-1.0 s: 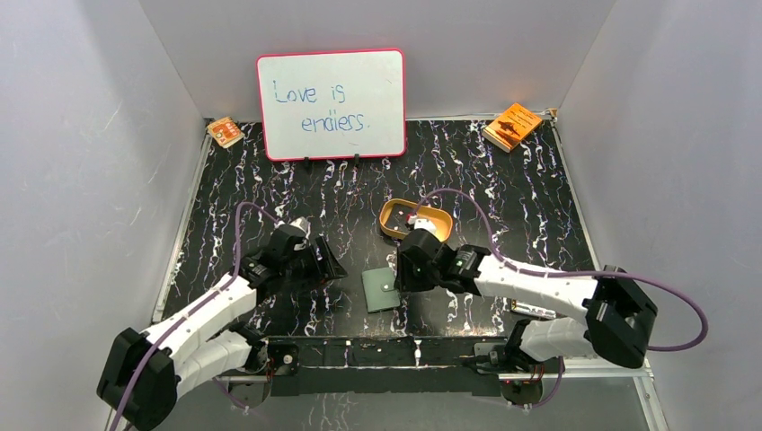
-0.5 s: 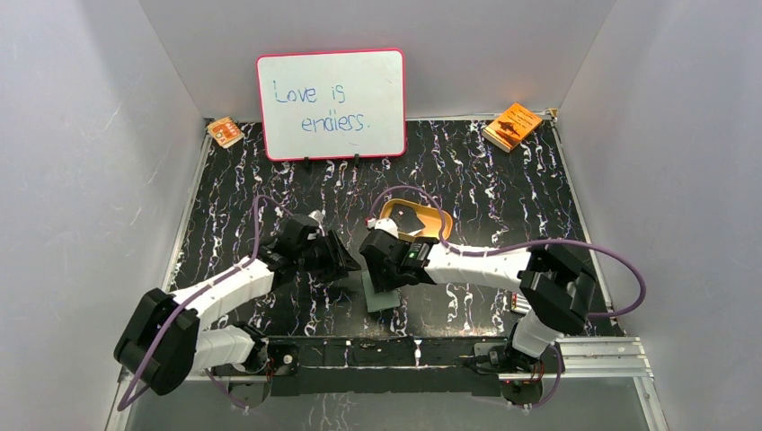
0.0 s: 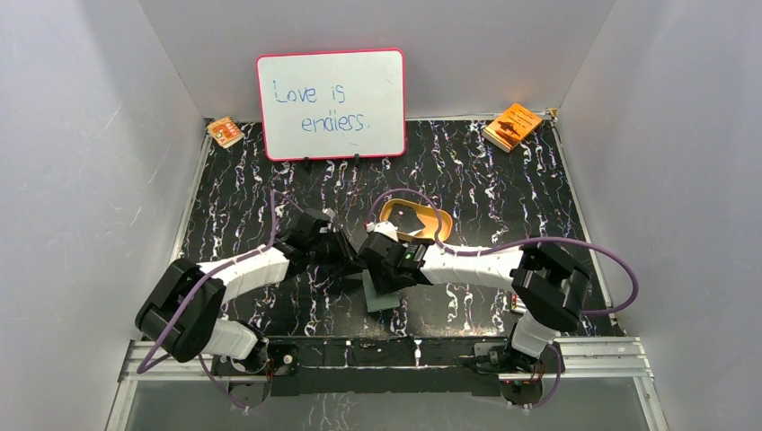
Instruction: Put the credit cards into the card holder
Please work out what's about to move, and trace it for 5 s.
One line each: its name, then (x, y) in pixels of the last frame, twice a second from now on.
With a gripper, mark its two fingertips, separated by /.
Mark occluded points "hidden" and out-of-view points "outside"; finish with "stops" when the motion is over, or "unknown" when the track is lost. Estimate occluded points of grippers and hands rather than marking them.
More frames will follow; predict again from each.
robot's left gripper: (365, 269)/(368, 267) (372, 271)/(373, 270) (371, 275)/(371, 275) (371, 275)/(371, 275) (371, 275)/(371, 275) (365, 276)/(378, 269) (356, 276)/(378, 265) (348, 281)/(372, 270) (344, 278)/(367, 268) (353, 284)/(373, 276) (354, 284)/(373, 277)
robot's right gripper: (379, 289)/(395, 283) (381, 288)/(394, 284) (383, 288)/(393, 284) (388, 285)/(392, 284) (398, 284)/(400, 284) (414, 286)/(416, 286) (399, 282)/(400, 281) (394, 281)/(395, 281) (391, 277)/(393, 277) (386, 278)/(388, 278) (380, 280)/(381, 280)

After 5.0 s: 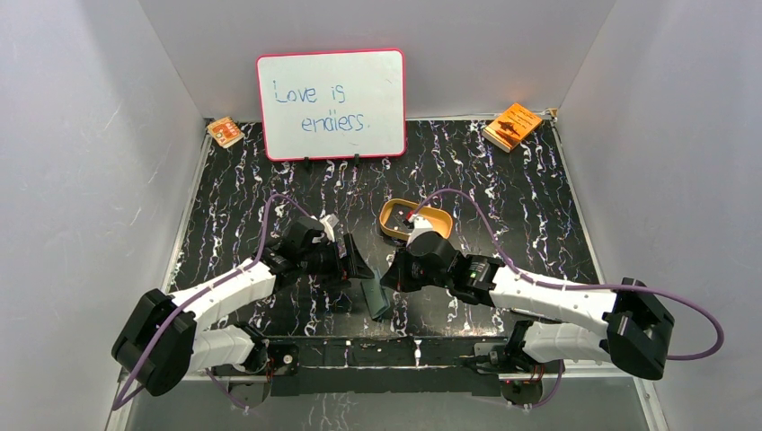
green card holder: (375, 293) (370, 293) (374, 293) (382, 293) (391, 294) (389, 293) (385, 293) (398, 296) stops
robot's left gripper: (354, 284)/(373, 276) (355, 286)/(370, 280) (354, 288)/(367, 283) (352, 289)/(365, 284) (351, 289)/(365, 284) (346, 289)/(361, 284) (344, 289)/(360, 284) (345, 289)/(361, 284) (352, 289)/(368, 284) (365, 287)/(377, 283) (374, 289)/(380, 286)
robot's right gripper: (382, 280)/(383, 280) (379, 277)/(380, 277) (390, 280)/(391, 280) (424, 292)/(426, 292) (432, 300)/(454, 304) (417, 279)/(439, 280) (374, 281)/(387, 278) (403, 297)/(412, 297) (412, 297)/(413, 297) stops

